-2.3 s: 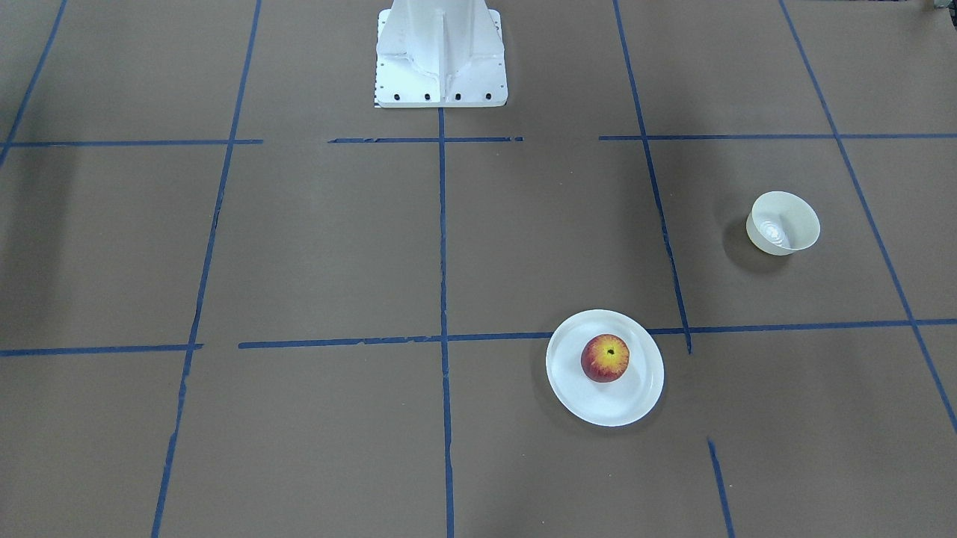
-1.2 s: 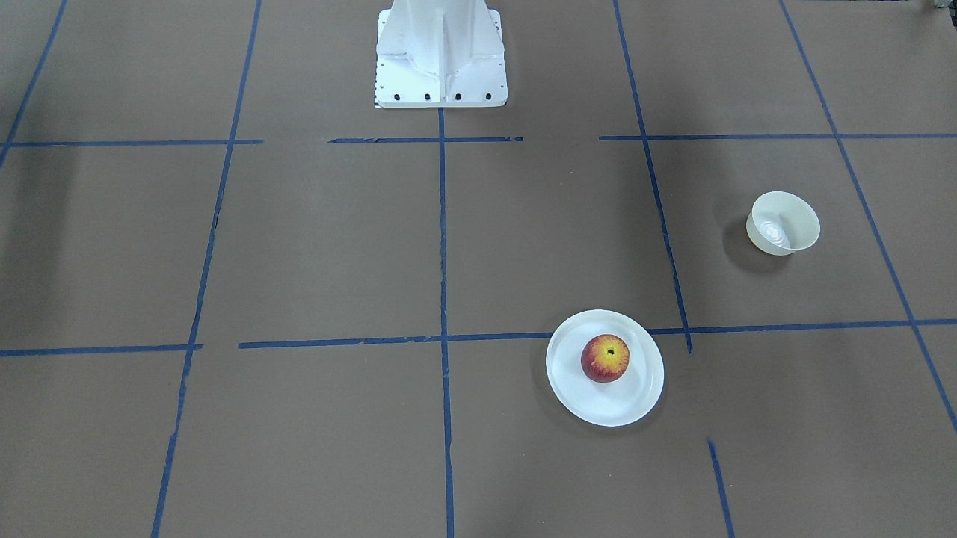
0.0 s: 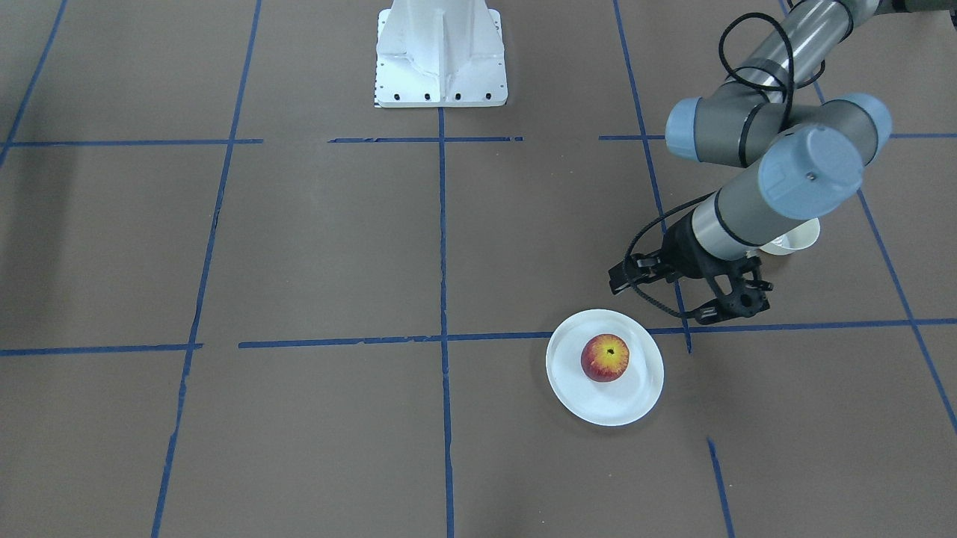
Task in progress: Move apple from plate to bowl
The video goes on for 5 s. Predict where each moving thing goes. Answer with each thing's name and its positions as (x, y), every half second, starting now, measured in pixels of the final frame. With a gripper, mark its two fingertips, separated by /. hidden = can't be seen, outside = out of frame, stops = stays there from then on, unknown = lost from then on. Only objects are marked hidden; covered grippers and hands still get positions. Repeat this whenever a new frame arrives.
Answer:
red-yellow apple: (606, 359) (606, 359) (606, 359) (606, 359) (610, 359) (621, 360) (631, 361) (669, 323) (732, 255) (782, 216) (788, 208)
robot's left gripper: (669, 276)/(619, 285) (633, 302)/(583, 314) (636, 314)/(584, 326) (643, 325)/(591, 338) (634, 338)/(583, 352) (623, 345)/(574, 358) (629, 354)/(592, 364) (693, 299)/(655, 303) (778, 216)/(740, 217) (814, 202)/(778, 203) (795, 209)/(761, 210)

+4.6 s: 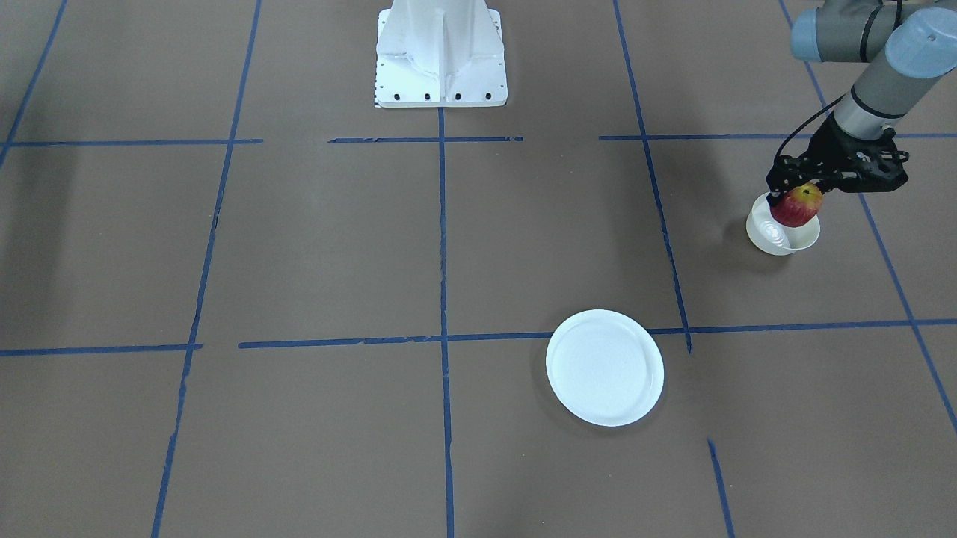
red-yellow apple: (796, 205) (784, 209) (782, 216) stops
robot's left gripper: (805, 205)/(770, 206) (796, 209)/(761, 210) (799, 209)/(764, 210) (806, 206)/(760, 208) (854, 184)/(803, 180) outside/(954, 137) outside outside outside outside outside

